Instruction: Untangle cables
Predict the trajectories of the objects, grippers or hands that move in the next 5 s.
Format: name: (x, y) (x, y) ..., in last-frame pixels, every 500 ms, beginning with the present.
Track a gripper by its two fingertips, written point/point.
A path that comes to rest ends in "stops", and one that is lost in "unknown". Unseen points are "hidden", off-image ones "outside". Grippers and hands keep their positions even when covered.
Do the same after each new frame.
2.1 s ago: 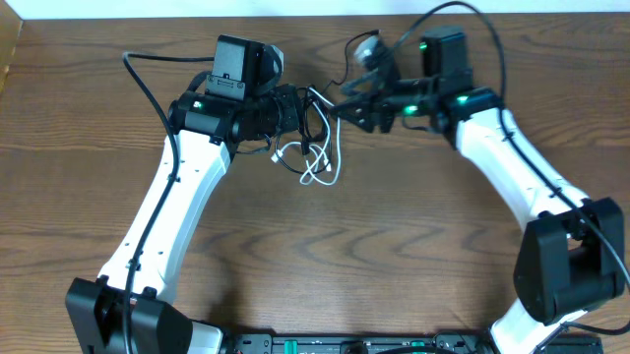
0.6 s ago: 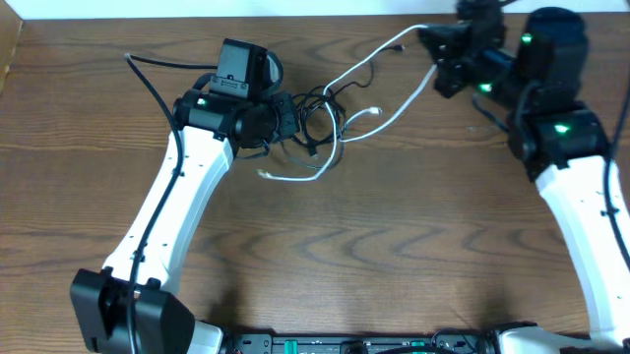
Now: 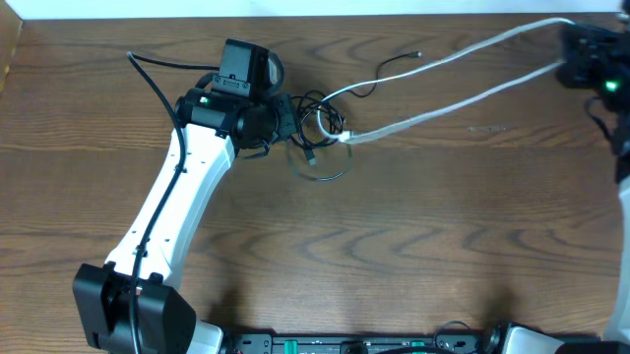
white cable: (443, 90) (502, 101) (564, 113) (585, 117) (590, 106) (596, 89) (602, 72) (604, 65) stops
shorter black cable: (317, 139) (292, 146) (264, 155) (259, 163) (259, 165) (260, 165) (261, 164) (276, 159) (301, 150) (317, 145) (310, 144)
longer black cable: (342, 100) (327, 108) (310, 117) (307, 118) (308, 118) (308, 117) (309, 117) (322, 111) (342, 102) (355, 99) (347, 97)
robot's left gripper: (288, 125)/(290, 124) (282, 125)/(284, 125) (258, 130)/(260, 130) (251, 129)/(254, 128) (252, 127)/(255, 126) (253, 127)/(255, 127) (253, 127)/(256, 127) (254, 127)/(256, 127) (293, 114)/(295, 114) (318, 109)/(320, 109) (306, 103)/(308, 102)
robot's right gripper: (574, 29)/(574, 29) outside outside outside outside outside outside outside (536, 3)/(556, 21) (407, 46)/(431, 42) (346, 86)/(374, 71)

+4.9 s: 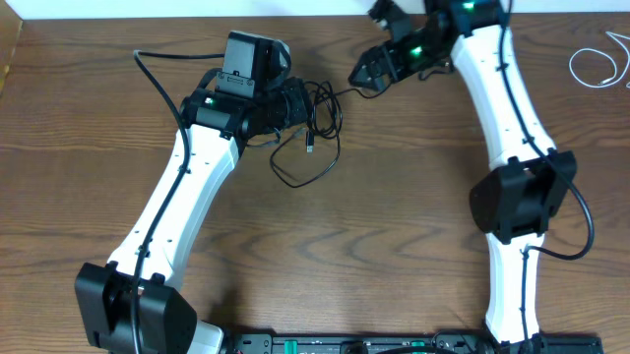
shorter black cable: (311, 144) (307, 144) (297, 142) (293, 142) (288, 142) (285, 143) (281, 146) (289, 141) (326, 110) (333, 112) (341, 113)
longer black cable: (348, 97) (342, 96) (331, 94) (327, 95) (323, 96) (320, 97) (317, 98) (335, 98) (394, 88) (397, 94) (400, 99)
robot's left gripper: (308, 105)/(310, 104) (298, 103)/(300, 102) (288, 101)/(290, 100) (278, 98)/(280, 97) (278, 99)/(279, 98) (279, 105)/(281, 104) (280, 106)/(282, 105) (273, 116)/(275, 116) (276, 114)/(278, 113) (268, 100)/(278, 97) (274, 107)/(308, 99)
robot's right gripper: (354, 80)/(381, 68) (334, 93)/(361, 77) (307, 96)/(333, 83) (316, 110)/(344, 107) (315, 89)/(333, 88) (294, 88)/(305, 88) (276, 103)/(283, 103) (326, 88)/(326, 88) (428, 80)/(428, 80) (424, 98)/(424, 98) (387, 84)/(387, 84)

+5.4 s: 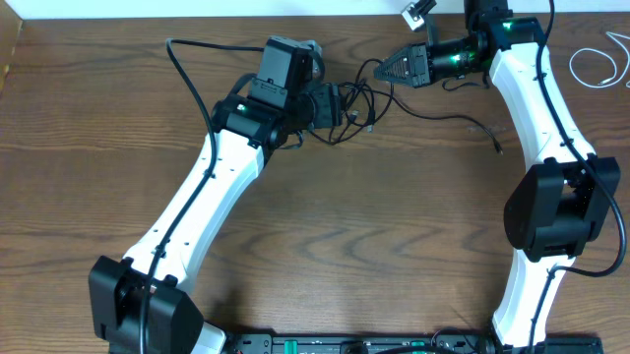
shorter black cable: (346, 114) (349, 114) (348, 117) (339, 130) (320, 128) (301, 125) (301, 126) (320, 127) (322, 130) (332, 116) (345, 111)
longer black cable: (402, 104) (401, 102) (400, 106) (395, 122) (379, 120) (363, 118) (369, 118) (386, 124) (394, 126) (397, 110) (400, 104)
robot's left gripper: (314, 104)/(343, 101) (330, 115)/(356, 109) (341, 126)/(353, 123) (321, 115)/(322, 115) (310, 86)/(312, 85) (313, 68)/(315, 67) (313, 68)/(318, 66) (295, 63)/(301, 61) (252, 68)/(254, 67) (280, 93)/(298, 86) (313, 101)/(331, 95)
robot's right gripper: (376, 73)/(376, 73) (374, 72)/(374, 72) (375, 72)/(375, 72) (444, 70)/(444, 70) (431, 71)/(431, 71) (373, 77)/(387, 73) (346, 101)/(346, 101) (386, 99)/(386, 99) (407, 99)/(407, 99) (372, 73)/(372, 73) (375, 67)/(375, 67)

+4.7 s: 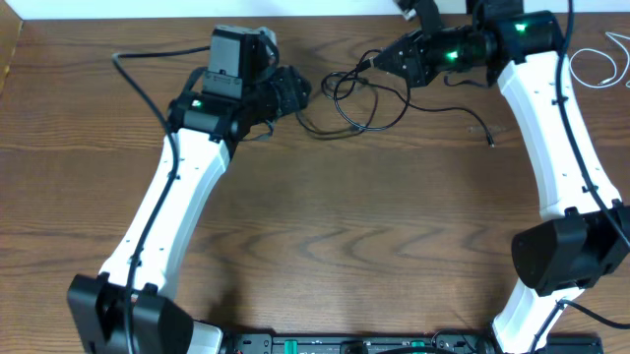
shorter black cable: (341, 108) (348, 113) (351, 118) (347, 124) (377, 125) (425, 118) (384, 127) (376, 146) (381, 146) (386, 145) (391, 145)
longer black cable: (399, 102) (400, 105) (405, 106) (416, 106) (440, 110) (459, 116) (425, 116) (416, 122) (418, 123) stops
robot's left gripper: (291, 93)/(311, 86) (316, 100)/(334, 94) (321, 105)/(331, 102) (284, 100)/(296, 97) (256, 94)/(270, 90) (269, 92)/(296, 86) (323, 78)/(354, 73) (356, 95)/(383, 93) (354, 126)/(377, 126) (372, 121)/(394, 126) (377, 116)/(399, 123)
robot's right gripper: (376, 63)/(376, 63) (375, 68)/(375, 68) (375, 70)/(375, 70) (436, 60)/(436, 60) (502, 67)/(502, 67) (440, 72)/(440, 72) (421, 60)/(421, 60) stops

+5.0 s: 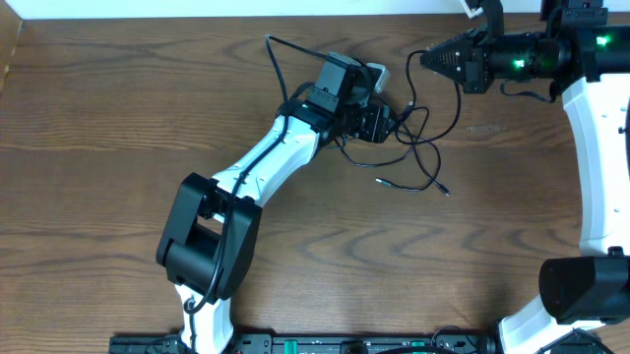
shorter black cable: (391, 145) (397, 143) (366, 125) (320, 102) (268, 86) (202, 85) (182, 110) (153, 138) (229, 143) (267, 149) (280, 150)
longer black cable: (423, 123) (428, 122) (423, 122) (412, 125) (406, 122) (406, 112) (453, 126) (453, 140) (503, 100) (568, 100) (597, 128)
robot's left gripper: (377, 116)/(399, 123) (394, 115)/(404, 119) (381, 109)/(383, 110) (318, 72)/(320, 72) (176, 39)/(178, 39) (77, 68)/(79, 67) (80, 96)/(82, 94) (100, 107)/(101, 105) (198, 94)/(200, 93) (219, 97)/(221, 97) (250, 88)/(252, 87)
robot's right gripper: (422, 60)/(422, 60) (422, 60)/(422, 60) (438, 57)/(438, 57) (462, 68)/(462, 68) (452, 97)/(452, 97) (500, 102)/(500, 102) (579, 119)/(579, 119) (563, 98)/(563, 98) outside outside outside

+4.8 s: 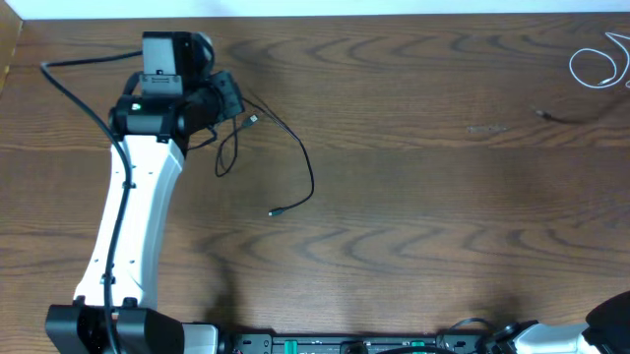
shorter black cable: (273, 153) (293, 144) stops
longer black cable: (596, 116) (600, 150) (553, 118) (553, 120) (553, 122) (553, 122) (553, 123) (550, 128) (544, 141) (571, 168) (609, 187)
robot's left gripper: (233, 96)/(234, 95) (273, 84)/(275, 84) (275, 84)/(277, 84) (275, 84)/(277, 84) (275, 87)/(277, 87) stops
robot's right gripper: outside outside outside outside (600, 52)/outside (503, 95)/(535, 95) (462, 92)/(486, 112) (449, 105)/(478, 112) (471, 126)/(479, 123) (546, 133)/(546, 133) outside

